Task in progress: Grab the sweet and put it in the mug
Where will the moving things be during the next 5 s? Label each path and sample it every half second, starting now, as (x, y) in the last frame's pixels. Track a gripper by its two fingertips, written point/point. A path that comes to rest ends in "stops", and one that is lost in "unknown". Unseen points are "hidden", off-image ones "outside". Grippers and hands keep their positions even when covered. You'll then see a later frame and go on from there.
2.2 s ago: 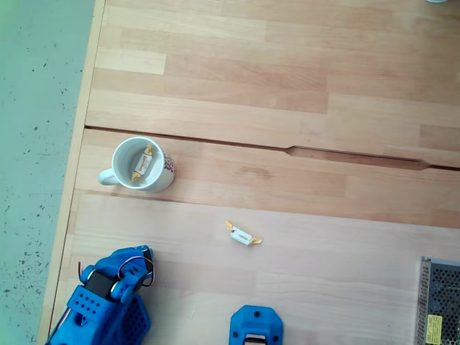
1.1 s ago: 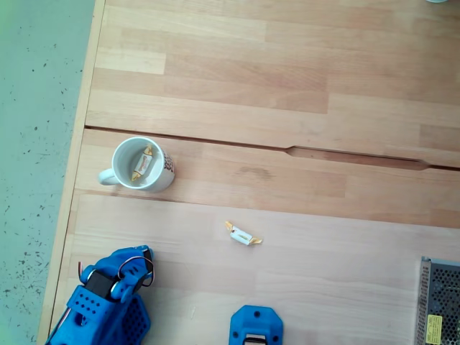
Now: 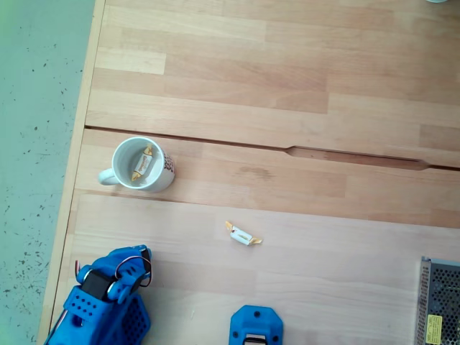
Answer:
blue robot gripper: (146, 259)/(143, 262) (142, 269)/(140, 271) (145, 282)/(142, 282) (149, 281)/(147, 280) (165, 274)/(162, 272) (183, 266)/(180, 264) (207, 254)/(204, 251) (229, 261)/(226, 258) (239, 254)/(236, 251) (235, 244)/(232, 241) (233, 238)/(230, 235)

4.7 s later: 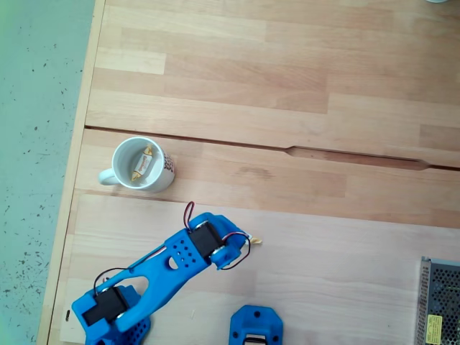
blue robot gripper: (234, 239)/(231, 236) (232, 237)/(229, 234) (238, 242)/(229, 232) (247, 258)/(232, 234) (244, 262)/(231, 235) (246, 262)/(233, 236) (253, 240)/(230, 235) (254, 225)/(229, 236) (252, 214)/(231, 236) (248, 206)/(234, 236) (245, 206)/(233, 236)

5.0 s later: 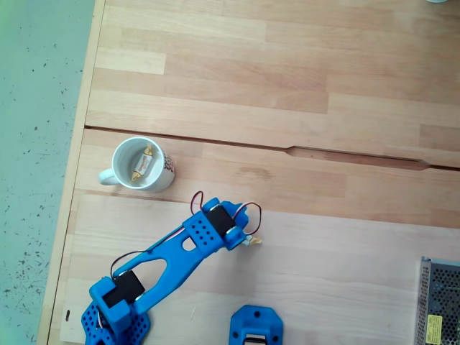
blue robot gripper: (245, 206)/(233, 236) (244, 210)/(233, 240) (242, 215)/(233, 244) (239, 219)/(231, 247) (237, 220)/(230, 248) (242, 216)/(234, 246) (243, 222)/(236, 250) (255, 216)/(244, 244) (252, 218)/(241, 245) stops

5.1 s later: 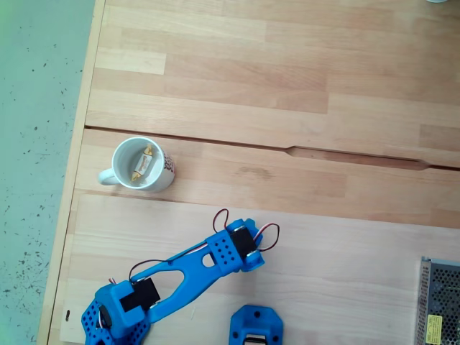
white and gold wrapped sweet: (242, 235) (242, 235) (242, 235) (242, 235) (242, 236) hidden hidden hidden (242, 231) (214, 193) (174, 167)
blue robot gripper: (251, 220)/(239, 246) (251, 221)/(240, 246) (250, 222)/(239, 247) (250, 222)/(239, 247) (248, 224)/(239, 245) (246, 230)/(240, 244) (244, 234)/(240, 244) (247, 234)/(241, 244) (247, 226)/(239, 236) (220, 191)/(210, 198) (179, 163)/(170, 171)

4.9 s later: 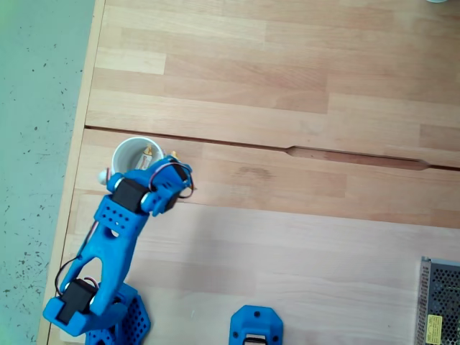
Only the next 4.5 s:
white and gold wrapped sweet: (183, 170) (146, 157) (142, 163) (153, 172) stops
blue robot gripper: (189, 167)/(179, 174) (149, 153)/(141, 161) (145, 153)/(134, 165) (154, 146)/(134, 166) (139, 165)/(131, 174) (129, 194)/(126, 198) (125, 205)/(123, 209) (128, 206)/(127, 210) (134, 209)/(134, 213) (134, 208)/(133, 212)

